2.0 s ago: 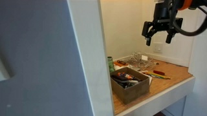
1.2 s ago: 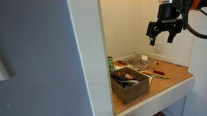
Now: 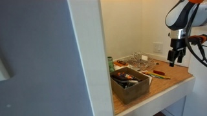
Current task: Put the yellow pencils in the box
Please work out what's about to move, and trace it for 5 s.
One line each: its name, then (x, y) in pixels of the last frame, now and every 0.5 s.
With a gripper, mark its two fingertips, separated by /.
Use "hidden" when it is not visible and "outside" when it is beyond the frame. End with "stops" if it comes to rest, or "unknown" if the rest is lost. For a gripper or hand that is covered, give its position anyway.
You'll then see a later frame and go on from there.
gripper: (179, 63)/(172, 66) (177, 65)/(170, 69) (175, 65)/(168, 69) (174, 69)/(168, 74) (172, 73)/(168, 76) (170, 75)/(167, 78) (169, 75)/(167, 78) (170, 76)/(167, 78) (171, 77)/(169, 79) (173, 77)/(171, 79) (174, 75)/(172, 78)

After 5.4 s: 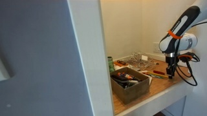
yellow pencil: (159, 75) (159, 75) (159, 75) (159, 75) (159, 74) (159, 74) (157, 67) (151, 61) (142, 56) (140, 58) (135, 62)
yellow pencil: (158, 75) (158, 75) (158, 75) (158, 75) (158, 75) (158, 75) (156, 68) (150, 61) (141, 57) (139, 59) (133, 63)
gripper: (173, 76)/(171, 78) (170, 74)/(168, 77) (169, 76)/(167, 78) (169, 76)/(167, 78) (168, 77)/(167, 78) (167, 77)/(167, 77) (165, 71)/(165, 72) (160, 64)/(159, 64) (151, 62)/(150, 61) (151, 62)/(151, 62) (145, 66)/(144, 66)

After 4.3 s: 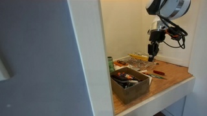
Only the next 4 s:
yellow pencil: (142, 57) (137, 61) (132, 64) (130, 68) (134, 72) (134, 75) (135, 77) stops
yellow pencil: (141, 58) (135, 61) (130, 65) (128, 69) (132, 73) (132, 76) (132, 79) stops
gripper: (151, 62)/(151, 62) (147, 64)/(147, 64) (141, 70)/(140, 70) (140, 75)/(140, 75) (141, 77)/(140, 77) (141, 78)/(139, 77) (142, 75)/(138, 73) (150, 60)/(147, 59) (163, 48)/(160, 49)

